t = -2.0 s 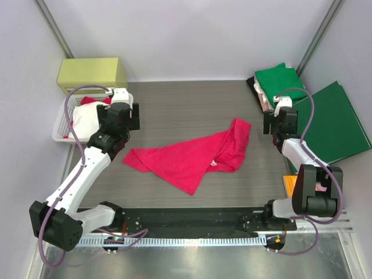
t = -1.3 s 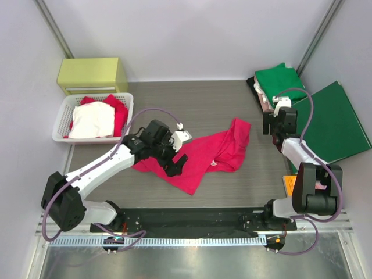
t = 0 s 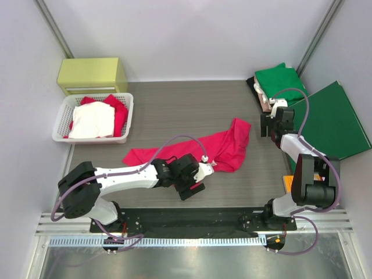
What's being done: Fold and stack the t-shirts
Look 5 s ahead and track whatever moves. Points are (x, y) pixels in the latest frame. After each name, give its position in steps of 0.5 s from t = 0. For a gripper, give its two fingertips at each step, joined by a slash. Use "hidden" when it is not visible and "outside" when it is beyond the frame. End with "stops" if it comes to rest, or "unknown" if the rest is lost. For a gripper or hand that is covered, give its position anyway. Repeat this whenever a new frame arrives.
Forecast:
red t-shirt: (195, 156) (195, 156) (195, 156) (195, 154) (195, 151) (193, 148) (188, 144) (184, 142) stops
robot's left gripper: (185, 180)/(192, 195) (190, 191)/(195, 200) (191, 191)/(193, 196) (191, 184)/(191, 184) (184, 156)/(184, 156) (157, 123)/(157, 123) (144, 117)/(144, 117) (140, 102)/(140, 102) (139, 110)/(139, 110) (137, 111)/(137, 111) (138, 113)/(138, 113)
robot's right gripper: (266, 130)/(283, 129) (266, 131)/(283, 129) (265, 131)/(282, 130) (264, 132)/(280, 131) (263, 132)/(279, 130) (263, 133)/(278, 131) (262, 133)/(277, 131) (262, 133)/(276, 131) (241, 124)/(252, 121) (227, 122)/(236, 121) (240, 118)/(249, 118)

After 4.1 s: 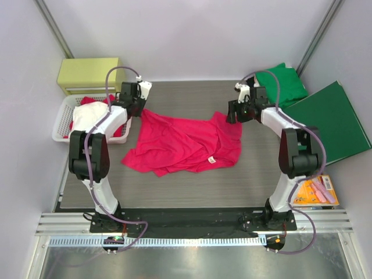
red t-shirt: (184, 144) (184, 144) (184, 144) (184, 144) (183, 144) (181, 146) (179, 146) (179, 146) (179, 146) (208, 138) (237, 135)
robot's left gripper: (138, 111)/(138, 111) (137, 112)/(137, 112) (138, 113)/(138, 113) (138, 113)/(138, 113) (138, 114)/(138, 114) (138, 114)/(138, 114) (139, 114)/(139, 114) (139, 116)/(139, 116) (140, 116)/(140, 116) (139, 120)/(139, 120) (135, 105)/(135, 105)
robot's right gripper: (228, 120)/(238, 118) (230, 121)/(239, 121) (238, 117)/(247, 117) (236, 118)/(236, 118) (223, 118)/(223, 118) (218, 132)/(226, 129) (207, 136)/(212, 133) (196, 144)/(200, 141) (197, 144)/(197, 144) (232, 110)/(232, 110) (236, 116)/(236, 116)

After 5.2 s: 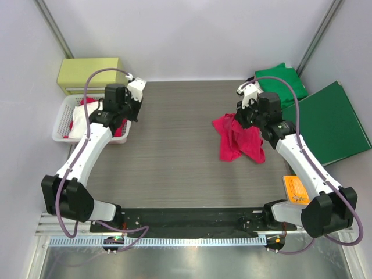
red t-shirt: (239, 138) (239, 138) (239, 138) (240, 138) (241, 139) (243, 140) (244, 140) (245, 140) (246, 141) (242, 136) (236, 128)
robot's left gripper: (140, 111)/(140, 111) (183, 142)/(183, 142) (207, 154)/(214, 156) (217, 156)/(223, 156) (226, 160)/(232, 159) (227, 164)/(231, 163) (229, 165)/(236, 163) (230, 163)/(235, 162) (233, 161)/(233, 161) (207, 148)/(207, 148) (166, 115)/(166, 115)
robot's right gripper: (235, 116)/(235, 116) (239, 118)/(239, 118) (246, 118)/(246, 118) (247, 120)/(247, 120) (248, 120)/(248, 120) (248, 121)/(248, 121) (248, 121)/(248, 121) (247, 121)/(247, 121) (246, 124)/(246, 124) (249, 122)/(249, 122) (267, 112)/(267, 112)

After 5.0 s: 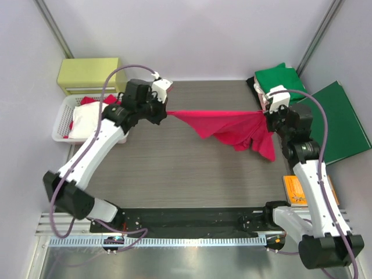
red t-shirt: (235, 128) (225, 125) (209, 133) (194, 142) (196, 135) (190, 134) (193, 127) (199, 133) (200, 149) (199, 151) (196, 138)
robot's left gripper: (166, 115)/(166, 115) (136, 105)/(136, 105) (125, 114)/(125, 114) (126, 114)/(126, 114) (97, 102)/(97, 102) (83, 93)/(83, 93) (81, 94)/(81, 94) (106, 88)/(106, 88) (139, 110)/(139, 110) (149, 118)/(149, 118) (128, 105)/(128, 105)
robot's right gripper: (267, 112)/(267, 112) (271, 91)/(271, 91) (261, 94)/(261, 94) (262, 98)/(262, 98) (304, 90)/(304, 90) (311, 68)/(311, 68) (315, 68)/(315, 68) (302, 56)/(302, 56) (258, 101)/(258, 101) (246, 103)/(246, 103) (270, 90)/(270, 90)

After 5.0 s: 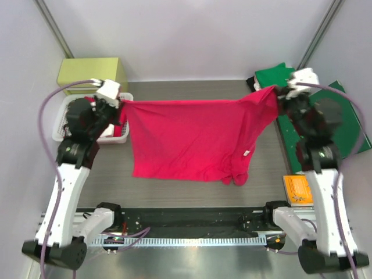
red t-shirt: (196, 137) (203, 126) (200, 134) (195, 124) (200, 102) (200, 117) (196, 149) (195, 158) stops
robot's left gripper: (124, 102)/(124, 102) (94, 94)/(94, 94) (81, 91)/(81, 91) (80, 72)/(80, 72) (104, 77)/(104, 77) (62, 89)/(62, 89) (125, 93)/(125, 93) (145, 107)/(145, 107) (136, 98)/(147, 101) (132, 94)/(132, 94) (141, 119)/(141, 119)
robot's right gripper: (276, 87)/(276, 87) (309, 82)/(309, 82) (336, 79)/(336, 79) (326, 38)/(326, 38) (292, 58)/(292, 58) (351, 79)/(351, 79) (274, 74)/(274, 74) (246, 94)/(246, 94) (238, 92)/(255, 86) (253, 101)/(253, 101) (243, 136)/(243, 136)

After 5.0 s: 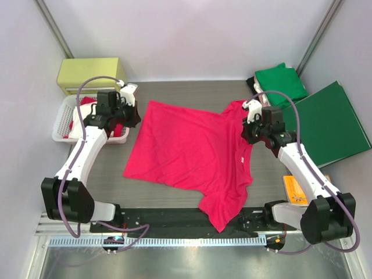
robot's left gripper: (141, 119)/(141, 119) (134, 120)/(144, 123) (129, 114)/(140, 118) (128, 118)/(139, 123) (128, 117)/(140, 122) (129, 119)/(140, 123) (120, 118)/(137, 122) stops
robot's right gripper: (242, 134)/(242, 134) (245, 137)/(245, 137) (248, 136)/(248, 136) (249, 137)/(249, 137) (250, 138)/(250, 138) (251, 138)/(251, 138) stops

